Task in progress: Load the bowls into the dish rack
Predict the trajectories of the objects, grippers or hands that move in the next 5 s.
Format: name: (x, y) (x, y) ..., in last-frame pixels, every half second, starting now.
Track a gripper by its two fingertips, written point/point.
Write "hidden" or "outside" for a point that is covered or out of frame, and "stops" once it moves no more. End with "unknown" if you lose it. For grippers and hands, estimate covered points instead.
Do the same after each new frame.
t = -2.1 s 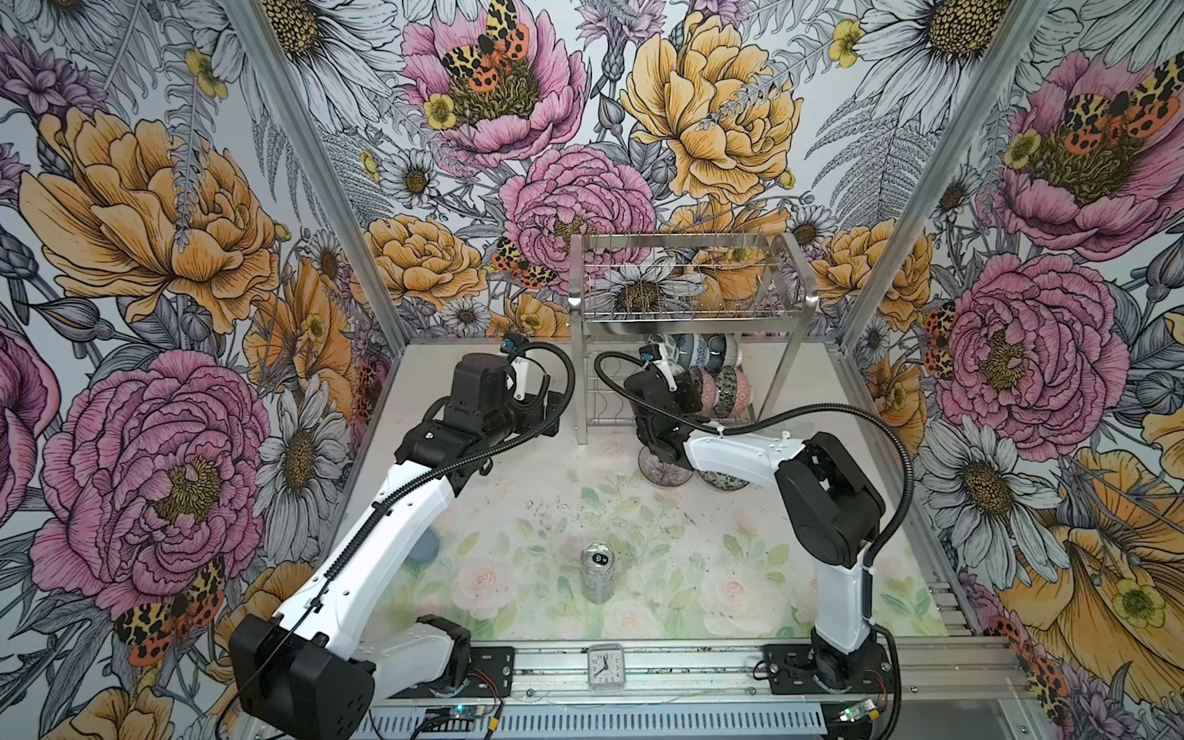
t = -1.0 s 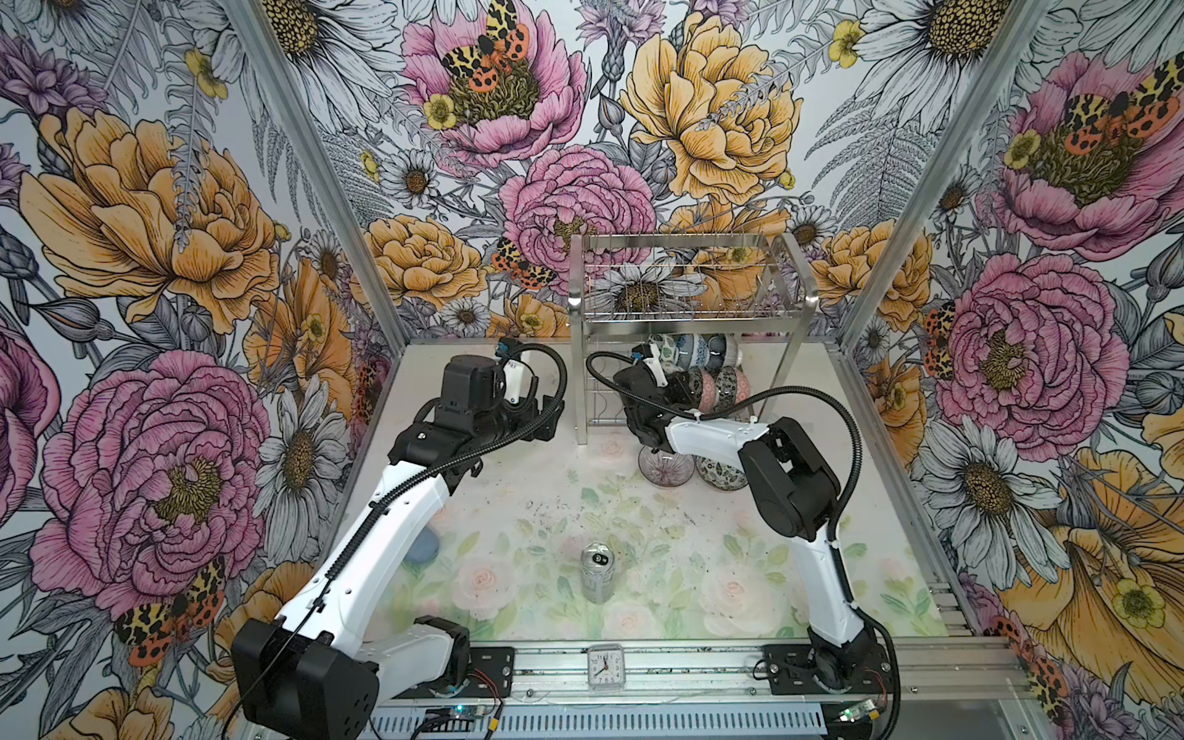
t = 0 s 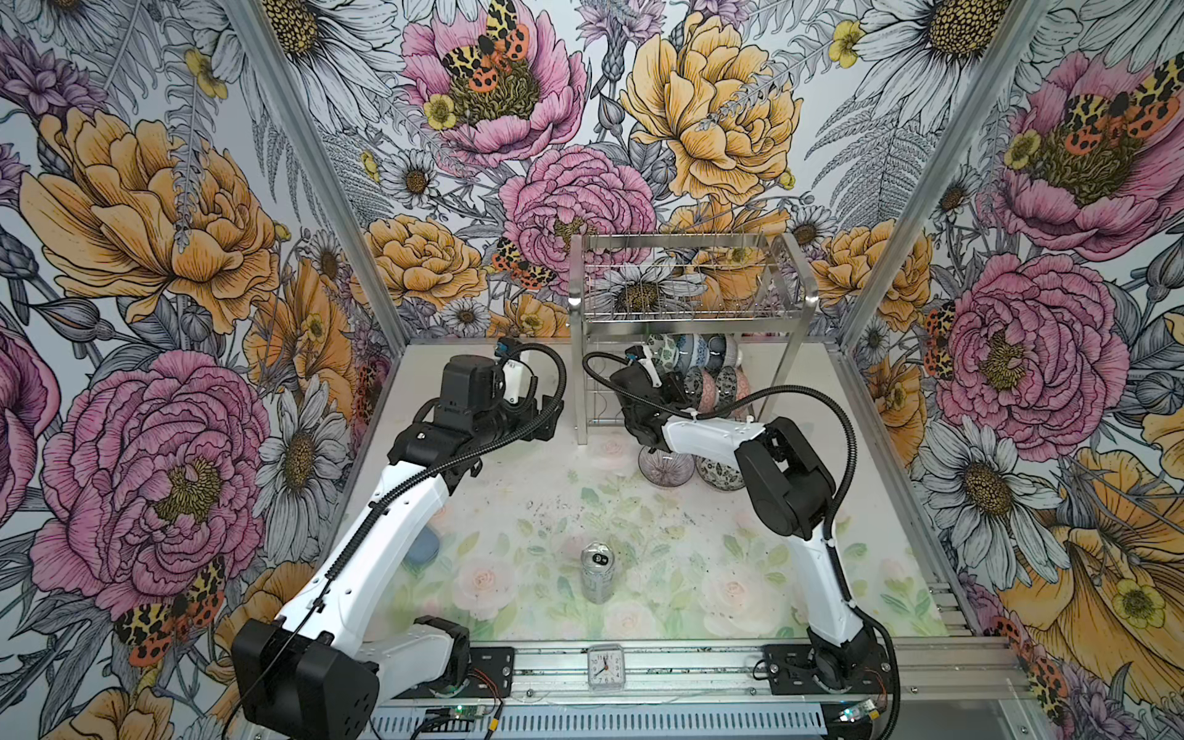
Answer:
lilac striped bowl: (666, 461) (666, 461) (666, 461) (666, 461) (666, 461) (667, 461) (670, 462) (669, 462) (657, 461) (653, 431) (657, 416)
left gripper: (557, 422)/(548, 400) (557, 424)/(548, 401) (571, 433)/(565, 409) (603, 456)/(604, 433) (633, 474)/(635, 455) (654, 477)/(658, 461) (651, 475)/(660, 461) (647, 469)/(656, 456) (635, 468)/(644, 455) (631, 442)/(640, 431) (636, 429)/(644, 416)
right gripper: (662, 376)/(679, 376) (679, 374)/(698, 372) (680, 390)/(702, 383) (682, 417)/(706, 407) (703, 429)/(725, 423) (706, 428)/(730, 423) (707, 421)/(731, 417) (705, 418)/(729, 414) (705, 418)/(729, 414) (694, 422)/(714, 422) (673, 411)/(686, 431)

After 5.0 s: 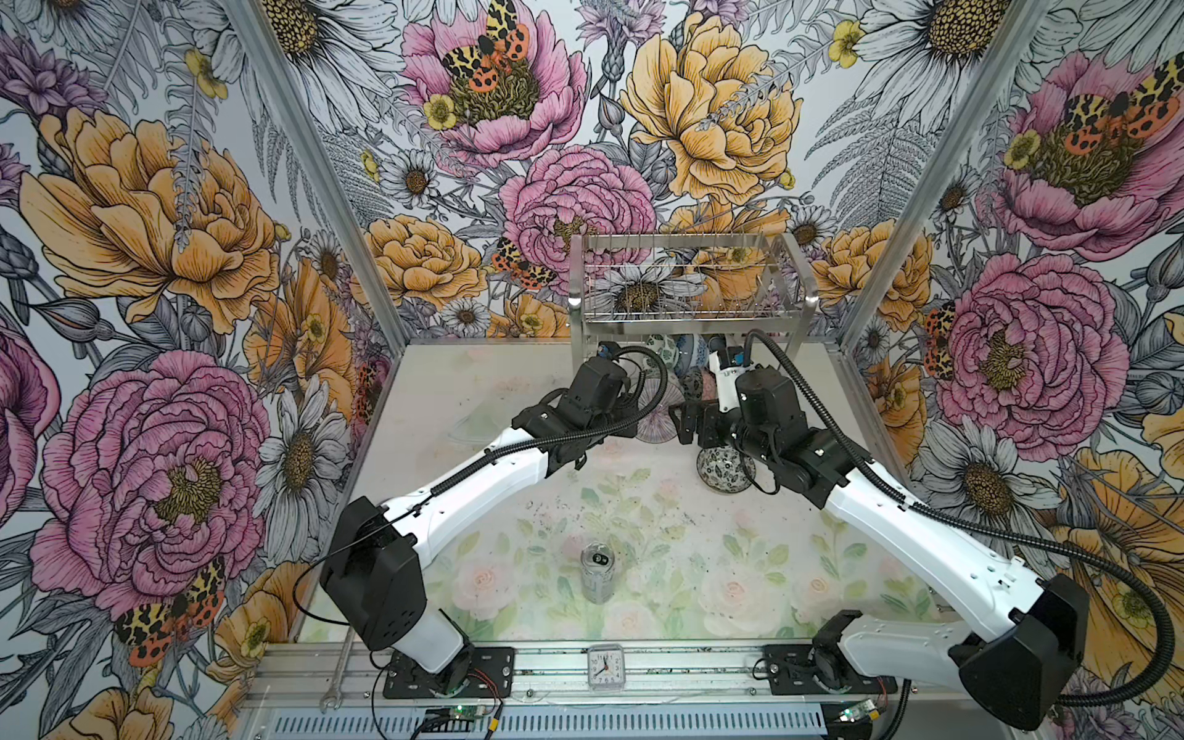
lilac striped bowl: (657, 416) (653, 409) (653, 409) (644, 408) (632, 404) (620, 392) hidden hidden hidden hidden hidden
left gripper: (636, 429)/(644, 416) (633, 420)/(642, 409) (633, 420)/(642, 409) (611, 406)/(613, 387) (580, 396)/(575, 367) (545, 411)/(536, 381) (543, 414)/(532, 388) (538, 411)/(528, 387) stops
right gripper: (673, 411)/(686, 431) (668, 407)/(679, 425) (666, 409)/(674, 419) (659, 410)/(666, 417) (645, 405)/(652, 410) (615, 380)/(625, 383) (607, 364)/(618, 365) (618, 350)/(630, 351) (624, 346)/(639, 346) stops

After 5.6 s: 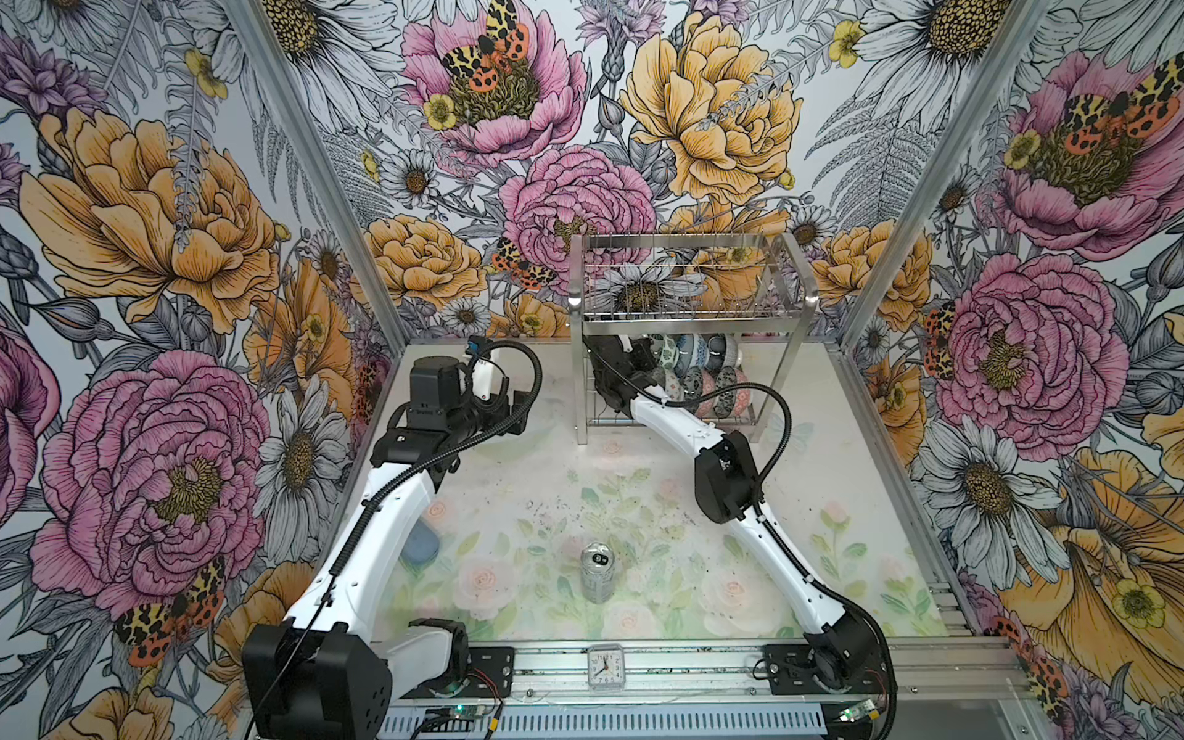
left gripper: (525, 414)/(516, 390) (523, 413)/(514, 389) (520, 411)/(511, 387) (516, 409)/(509, 385) (513, 406)/(506, 382) (505, 400)/(498, 376) (494, 400)/(487, 374) (524, 405)/(516, 379) (614, 433)/(610, 403) (687, 472)/(695, 445) (712, 479)/(722, 464)
right gripper: (627, 346)/(644, 344) (626, 346)/(641, 345) (624, 347)/(639, 347) (622, 348)/(638, 348) (624, 344)/(644, 344) (629, 335)/(653, 335) (632, 362)/(658, 365) (646, 385)/(672, 379) (685, 408)/(707, 404) (733, 426)/(750, 441) (729, 435)/(746, 450)

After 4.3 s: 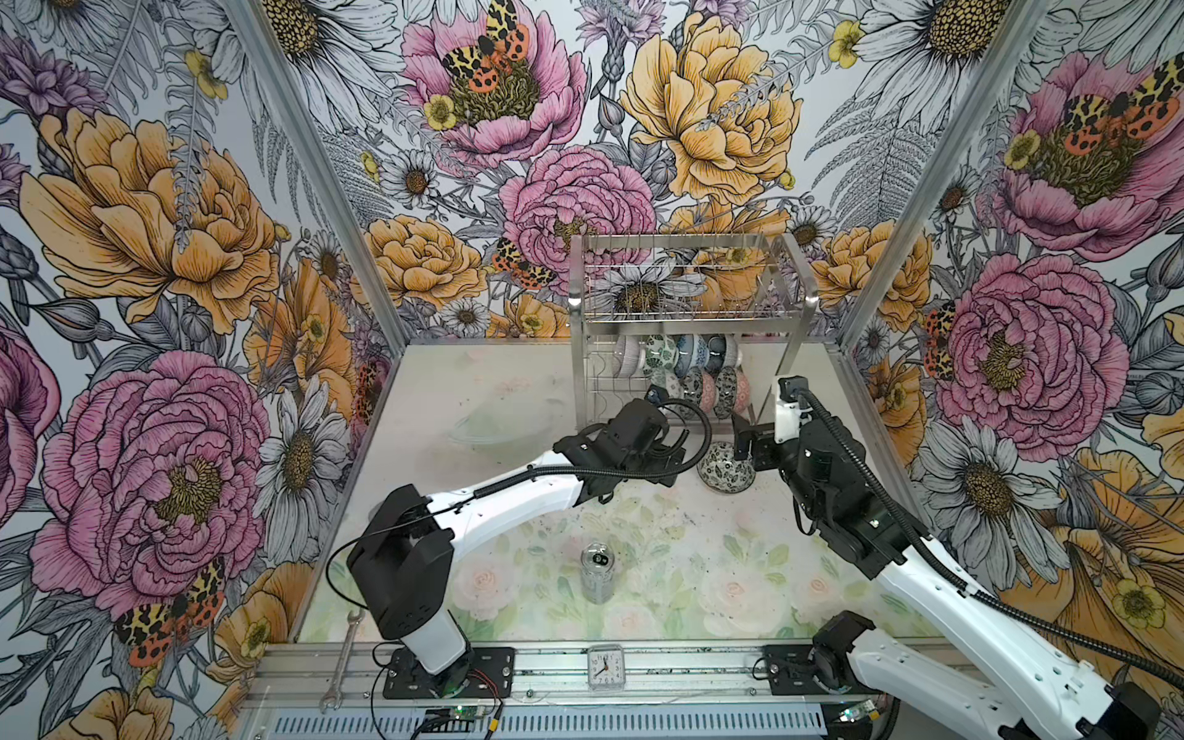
pink bowl with black floral interior: (725, 468) (727, 468) (727, 468) (719, 473) (693, 468) (659, 432) (645, 430) (642, 432) (642, 425) (640, 403) (626, 392)
left gripper: (679, 470)/(686, 438) (704, 477)/(713, 458) (711, 478)/(720, 464) (699, 482)/(709, 470) (670, 478)/(680, 466) (639, 444)/(648, 431) (625, 443)/(634, 430) (621, 446)/(630, 427) (592, 448)/(595, 417) (519, 445)/(516, 413) (499, 450)/(492, 419)
right gripper: (734, 424)/(751, 438) (730, 432)/(747, 447) (729, 435)/(746, 450) (729, 435)/(746, 450) (717, 433)/(733, 452) (682, 427)/(696, 456) (665, 422)/(675, 446) (659, 425)/(666, 441) (652, 419)/(660, 428) (643, 392)/(652, 398) (626, 379)/(637, 383)

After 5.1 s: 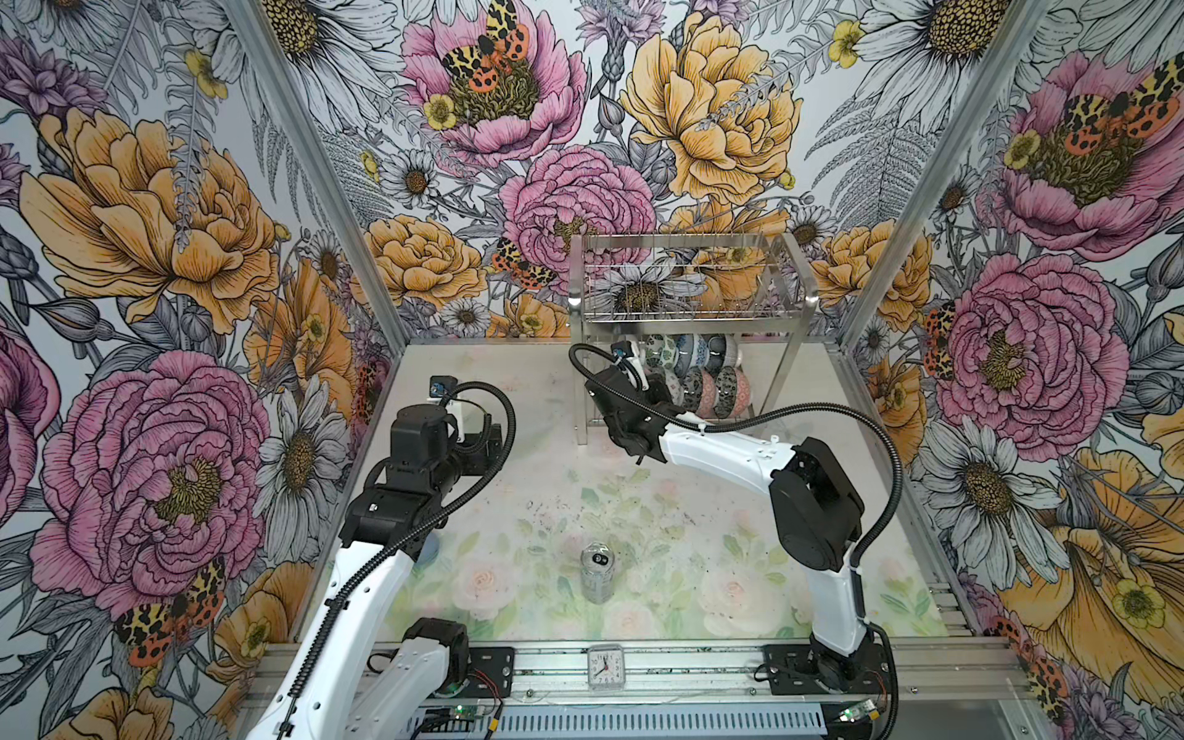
right gripper: (623, 377)/(635, 381) (633, 381)/(646, 383) (634, 378)/(647, 379) (635, 377)/(648, 377) (633, 380)/(649, 379) (629, 383)/(646, 379) (630, 381)/(649, 375) (641, 387)/(662, 378) (682, 413)/(721, 405) (771, 438)/(838, 436) (775, 432)/(830, 427)

